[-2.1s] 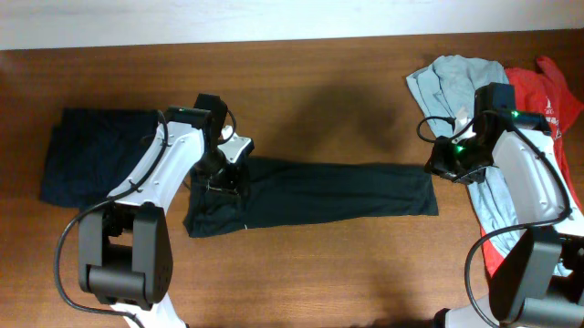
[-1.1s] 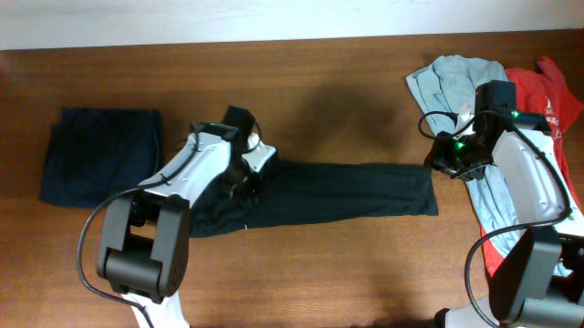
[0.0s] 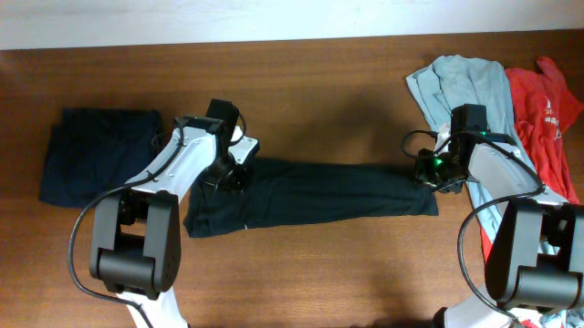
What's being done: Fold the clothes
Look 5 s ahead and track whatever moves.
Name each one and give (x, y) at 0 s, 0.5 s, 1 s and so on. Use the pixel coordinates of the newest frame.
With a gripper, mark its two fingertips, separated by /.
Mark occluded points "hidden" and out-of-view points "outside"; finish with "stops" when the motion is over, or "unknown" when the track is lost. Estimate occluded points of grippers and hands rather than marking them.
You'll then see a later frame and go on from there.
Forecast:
robot's left gripper: (240, 190)/(240, 190) (240, 188)/(240, 188) (240, 187)/(240, 187) (240, 187)/(240, 187) (239, 187)/(239, 187) (237, 187)/(237, 187) (234, 188)/(234, 188) (248, 181)/(250, 181) (301, 177)/(301, 177) (295, 197)/(295, 197) (318, 178)/(318, 178)
robot's right gripper: (412, 177)/(422, 181) (419, 179)/(420, 180) (414, 167)/(435, 175) (417, 179)/(429, 183) (423, 183)/(423, 183) (435, 189)/(436, 189) (443, 192)/(452, 196) (398, 157)/(406, 158) (401, 168)/(409, 170) (402, 170)/(410, 172) (409, 172)/(417, 174)

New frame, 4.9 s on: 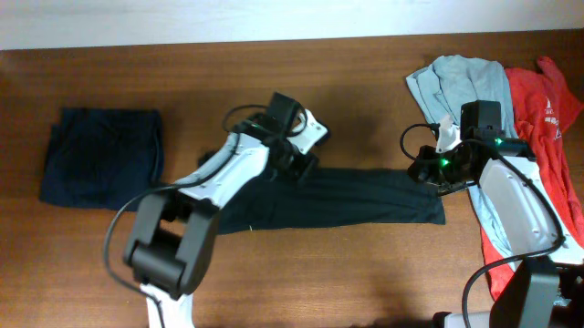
robot's left gripper: (312, 167)/(312, 167) (318, 193)/(318, 193) (311, 175)/(320, 184) (314, 184)/(314, 184) (304, 189)/(308, 195) (235, 175)/(243, 177) (202, 177)/(213, 176) (200, 176)/(212, 175) (214, 176)/(225, 175) (216, 180)/(218, 180) (210, 180)/(210, 180)
robot's right gripper: (409, 172)/(417, 174) (410, 173)/(419, 175) (409, 172)/(421, 176) (409, 172)/(422, 176) (408, 172)/(422, 177) (407, 174)/(429, 180) (404, 179)/(426, 187) (404, 177)/(427, 186) (404, 177)/(427, 185) (404, 177)/(427, 185) (431, 178)/(444, 185)

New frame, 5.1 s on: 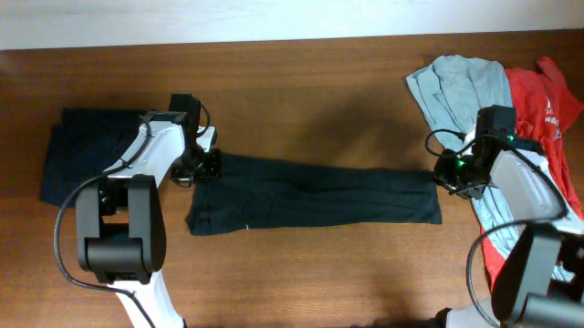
dark green t-shirt: (306, 196) (306, 194) (309, 186) (309, 184) (309, 184) (309, 184) (327, 180) (337, 179) (321, 181) stops
robot's left gripper: (210, 180)/(210, 180) (210, 180)/(210, 180) (204, 180)/(204, 180) (203, 181)/(203, 181) (193, 172)/(207, 171) (163, 111)/(182, 110) (107, 115)/(168, 113) stops
robot's right gripper: (431, 178)/(445, 185) (422, 185)/(429, 189) (438, 163)/(439, 163) (418, 165)/(431, 174) (423, 167)/(447, 178) (407, 172)/(414, 175) (445, 149)/(445, 149) (403, 154)/(404, 154) (393, 162)/(393, 162) (365, 166)/(365, 166) (324, 167)/(335, 164)

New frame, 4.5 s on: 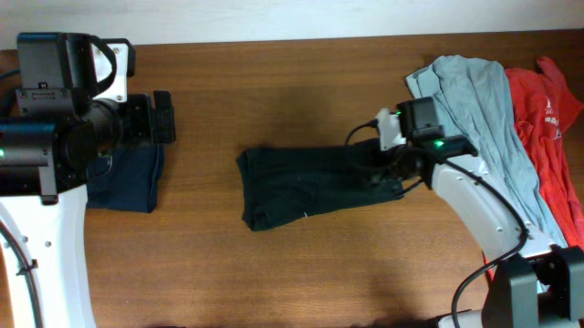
dark green t-shirt: (318, 181) (317, 182) (316, 183) (315, 183) (315, 183) (315, 183) (317, 183) (290, 190) (262, 183) (262, 176) (269, 178)
robot's left gripper: (106, 116)/(168, 113) (106, 115)/(168, 113) (106, 116)/(167, 113) (106, 116)/(167, 113) (132, 108)/(187, 106) (214, 173)/(248, 168) (247, 182)/(277, 175) (254, 201)/(255, 201) (210, 153)/(211, 153) (278, 166)/(288, 171) (262, 149)/(268, 151)
robot's right gripper: (365, 166)/(365, 166) (324, 167)/(335, 164) (323, 177)/(338, 175) (358, 175)/(380, 176) (371, 175)/(394, 179) (405, 170)/(432, 182) (421, 176)/(446, 190) stops

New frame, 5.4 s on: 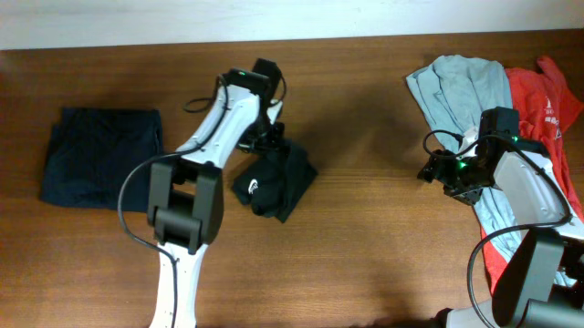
dark green t-shirt: (276, 179) (289, 191) (297, 195) (301, 196) (300, 195) (301, 196) (302, 197) (302, 200) stops
robot's left gripper: (265, 152)/(265, 152) (299, 166)/(299, 166) (315, 184)/(315, 184) (317, 195)/(317, 195) (277, 182)/(277, 182) (298, 219)/(298, 219) (301, 205)/(302, 206) (307, 236)/(307, 236) (297, 202)/(301, 204) (276, 232)/(278, 233) (291, 263)/(291, 263)

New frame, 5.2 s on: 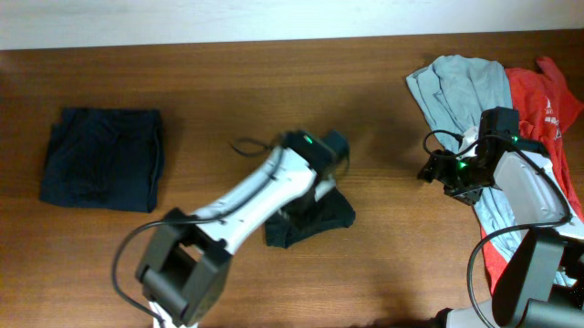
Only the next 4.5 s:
dark green t-shirt: (302, 202) (302, 202) (303, 204) (307, 208) (313, 214) (311, 209) (268, 175) (198, 142) (154, 142) (109, 143)
folded navy garment: (102, 159) (102, 159) (102, 159) (102, 159) (102, 159) (102, 159) (102, 159) (97, 161) (86, 165) (74, 169)
robot's left gripper: (284, 216)/(298, 226) (260, 149)/(286, 167) (269, 162)/(288, 184) (280, 185)/(291, 196) (283, 187)/(301, 196) (301, 202)/(301, 202) (251, 160)/(252, 160) (163, 133)/(165, 132) (110, 133)/(112, 131) (77, 143)/(80, 141)

